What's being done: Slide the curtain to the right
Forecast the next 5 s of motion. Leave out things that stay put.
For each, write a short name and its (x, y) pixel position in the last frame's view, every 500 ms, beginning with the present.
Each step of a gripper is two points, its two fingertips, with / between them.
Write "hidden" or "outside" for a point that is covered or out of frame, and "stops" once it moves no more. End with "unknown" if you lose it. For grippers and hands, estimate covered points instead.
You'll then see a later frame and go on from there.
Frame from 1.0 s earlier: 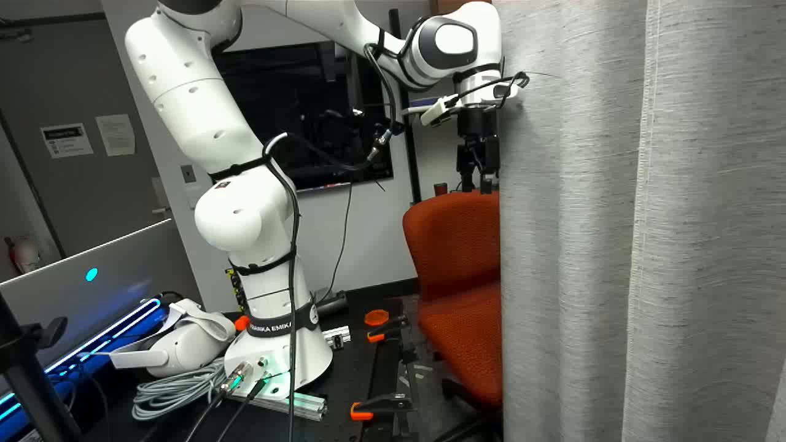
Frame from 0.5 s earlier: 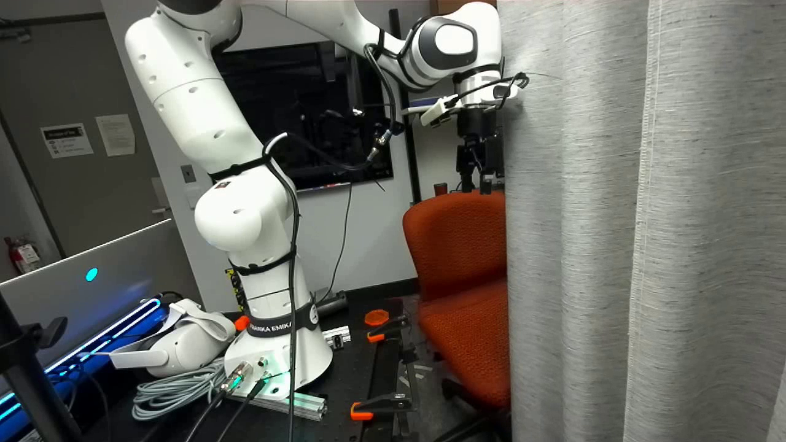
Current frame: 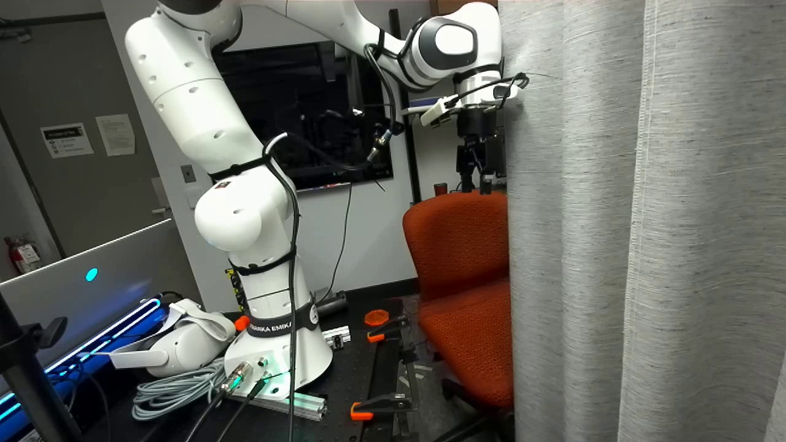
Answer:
gray curtain: (647, 219) (647, 219) (646, 220) (646, 220) (645, 221) (646, 221) (647, 220) (647, 220) (647, 220) (654, 222) (670, 225)
gripper: (485, 193)/(468, 192) (486, 193)/(468, 192) (507, 177)/(487, 176) (524, 133)/(500, 139) (529, 70)/(504, 84) (547, 8)/(520, 34) outside/(526, 27) outside/(526, 11) outside outside outside

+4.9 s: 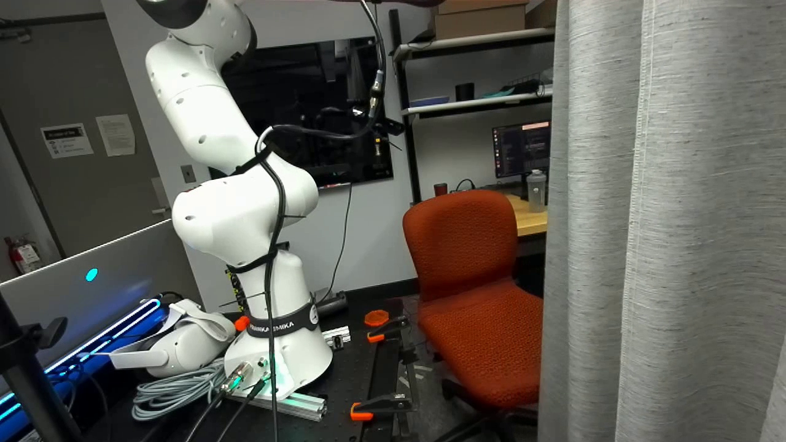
gray curtain: (666, 223) (681, 228) (684, 235) (724, 246) (720, 246) (712, 244) (702, 241) (714, 245) (730, 244) (728, 241) (718, 239)

